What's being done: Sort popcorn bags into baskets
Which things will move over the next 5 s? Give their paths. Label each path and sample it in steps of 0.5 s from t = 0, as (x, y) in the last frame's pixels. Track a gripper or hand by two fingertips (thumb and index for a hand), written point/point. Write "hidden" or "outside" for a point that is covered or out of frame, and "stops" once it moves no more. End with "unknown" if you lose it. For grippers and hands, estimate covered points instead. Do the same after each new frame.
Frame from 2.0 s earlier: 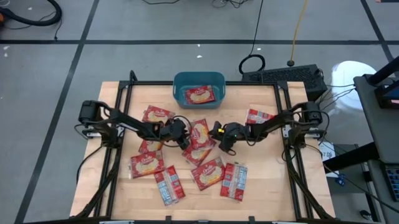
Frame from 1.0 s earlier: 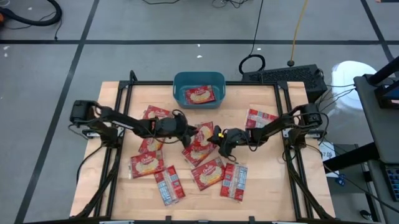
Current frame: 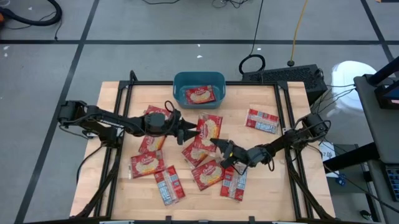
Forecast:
red popcorn bag: (208, 131) (206, 131) (204, 131) (204, 132) (203, 128) (205, 114) (204, 82) (211, 77) (205, 78) (204, 80) (198, 89)
robot's left gripper: (198, 126)/(200, 133) (199, 126)/(200, 131) (200, 129)/(201, 133) (201, 131)/(201, 131) (200, 128)/(200, 129) (203, 110)/(203, 110) (201, 79)/(201, 80) (208, 76)/(208, 77) (203, 77)/(203, 78) (202, 78)/(203, 79) (199, 85)/(199, 86)
robot's right gripper: (211, 139)/(211, 139) (209, 139)/(209, 139) (207, 137)/(207, 137) (207, 136)/(207, 136) (206, 138)/(206, 137) (210, 139)/(212, 135) (211, 147)/(213, 142) (212, 157)/(212, 153) (224, 156)/(224, 153) (228, 149)/(228, 149) (227, 147)/(227, 147)

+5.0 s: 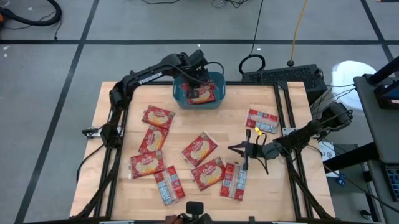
red popcorn bag: (198, 89) (197, 92) (197, 94) (199, 95) (199, 96) (199, 96) (199, 97) (199, 97) (197, 95) (198, 91) (199, 97)
operator's hand: (182, 220)/(176, 216) (184, 216)/(178, 210) (185, 213)/(178, 207) (188, 206)/(180, 203) (188, 207)/(181, 204) (188, 212)/(181, 207) (187, 216)/(181, 210) (187, 219)/(181, 213) (186, 221)/(180, 217) (183, 223)/(176, 218) outside
robot's left gripper: (199, 85)/(199, 86) (199, 88)/(199, 90) (198, 92)/(198, 94) (200, 85)/(200, 92) (200, 86)/(200, 92) (202, 93)/(201, 102) (201, 96)/(201, 99) (200, 99)/(200, 99) (201, 93)/(201, 93) (200, 89)/(200, 89) (199, 95)/(199, 95)
robot's right gripper: (227, 147)/(227, 147) (228, 148)/(228, 148) (228, 148)/(228, 148) (228, 148)/(228, 148) (228, 148)/(228, 148) (228, 148)/(228, 148) (227, 144)/(227, 144) (227, 144)/(227, 144) (227, 143)/(227, 143) (224, 132)/(224, 132) (219, 109)/(222, 105)

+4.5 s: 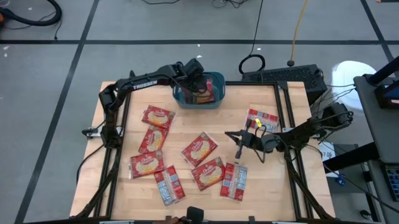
red popcorn bag: (198, 91) (199, 97) (201, 103) (202, 107) (202, 106) (201, 104) (201, 103) (202, 102) (203, 99) (203, 88) (203, 83)
robot's left gripper: (200, 89)/(200, 89) (199, 95)/(199, 95) (201, 108)/(201, 108) (201, 109)/(201, 110) (202, 95)/(202, 106) (202, 93)/(202, 103) (202, 98)/(201, 110) (202, 100)/(202, 101) (199, 98)/(199, 99) (198, 82)/(198, 83) (201, 78)/(201, 80)
robot's right gripper: (224, 132)/(224, 132) (219, 109)/(222, 105) (209, 113)/(211, 105) (208, 112)/(208, 112) (209, 104)/(209, 103) (210, 104)/(210, 103) (209, 108)/(209, 107) (210, 104)/(210, 103) (223, 105)/(226, 100) (230, 122)/(232, 116) (231, 130)/(231, 124)

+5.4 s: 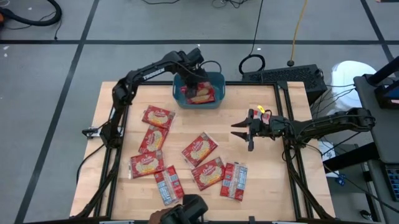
operator's hand: (171, 215)/(170, 209) (171, 213)/(171, 206) (175, 210)/(179, 203) (179, 212)/(181, 206) (183, 216)/(177, 212) (182, 219)/(175, 216) (180, 222)/(174, 218) outside outside outside outside
robot's left gripper: (196, 88)/(196, 90) (195, 92)/(195, 93) (196, 85)/(196, 91) (201, 91)/(201, 97) (202, 96)/(202, 97) (200, 93)/(200, 94) (201, 90)/(201, 91) (201, 109)/(201, 109) (210, 143)/(210, 144) (208, 149)/(208, 150) (206, 153)/(206, 153)
robot's right gripper: (231, 132)/(231, 126) (231, 132)/(231, 126) (231, 132)/(231, 126) (231, 135)/(231, 129) (231, 135)/(231, 129) (231, 132)/(231, 127) (231, 132)/(231, 126) (234, 133)/(235, 129) (249, 129)/(252, 124) (249, 131)/(251, 122) (249, 127)/(251, 121)

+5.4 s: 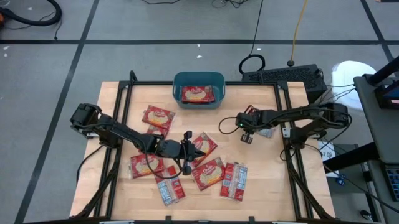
red popcorn bag: (259, 123) (251, 131) (248, 133) (248, 132) (241, 137) (238, 140) (238, 140) (237, 138) (235, 137) (234, 138) (232, 139)
robot's left gripper: (206, 153)/(206, 154) (206, 147)/(207, 148) (206, 147)/(207, 150) (206, 144)/(207, 148) (212, 145)/(212, 149) (213, 150)/(213, 154) (213, 150)/(213, 153) (213, 149)/(213, 153) (213, 149)/(214, 152) (218, 148)/(218, 152) (227, 142)/(226, 151)
robot's right gripper: (244, 128)/(244, 128) (238, 141)/(238, 140) (244, 142)/(245, 135) (247, 140)/(248, 137) (238, 146)/(238, 146) (241, 151)/(241, 150) (250, 156)/(253, 148) (246, 154)/(250, 148) (244, 150)/(244, 149) (238, 151)/(238, 151) (234, 150)/(234, 150)

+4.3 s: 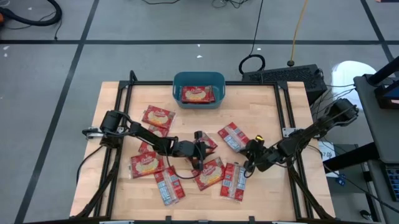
red popcorn bag: (234, 138) (232, 139) (231, 140) (227, 139) (219, 136) (210, 128) (200, 120) (199, 116) (211, 119) (212, 122) (215, 124)
robot's left gripper: (215, 149)/(215, 152) (226, 144)/(225, 153) (227, 138)/(226, 144) (227, 141)/(226, 143) (218, 136)/(218, 137) (199, 116)/(199, 118) (191, 112)/(192, 114) (199, 117)/(200, 119) (209, 119)/(209, 121) (210, 121)/(210, 123) (212, 123)/(212, 125)
robot's right gripper: (239, 151)/(239, 151) (235, 151)/(235, 151) (232, 149)/(232, 149) (230, 147)/(231, 144) (236, 135)/(238, 128) (236, 134)/(238, 127) (232, 132)/(235, 126) (222, 125)/(224, 116) (229, 127)/(229, 117) (221, 130)/(221, 123) (221, 127)/(221, 126)

